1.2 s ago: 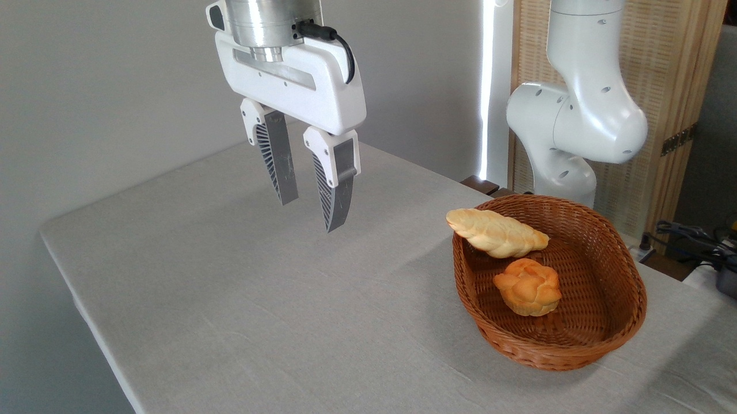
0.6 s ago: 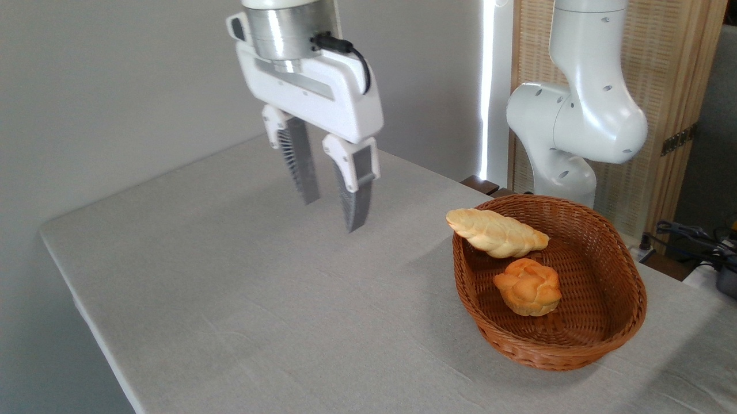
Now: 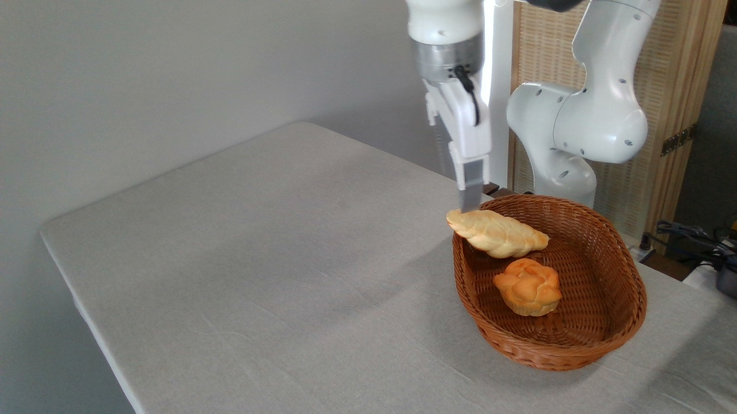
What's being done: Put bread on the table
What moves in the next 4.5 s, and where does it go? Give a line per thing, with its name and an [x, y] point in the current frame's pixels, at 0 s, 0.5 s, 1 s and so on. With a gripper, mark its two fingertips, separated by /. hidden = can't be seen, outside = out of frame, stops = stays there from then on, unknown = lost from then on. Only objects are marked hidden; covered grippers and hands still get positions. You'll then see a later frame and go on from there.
long pale braided bread: [496, 233] [496, 233] [496, 233] [472, 221] [431, 200] [369, 210] [311, 244] [306, 252] [298, 276] [293, 294]
robot gripper: [450, 183]/[470, 212] [487, 207]/[500, 237] [488, 225]/[498, 253] [464, 217]/[473, 241] [425, 196]/[434, 215] [363, 205]/[373, 222] [302, 235]/[318, 258] [292, 224]/[318, 256] [284, 211]/[317, 242] [278, 200]/[317, 231]

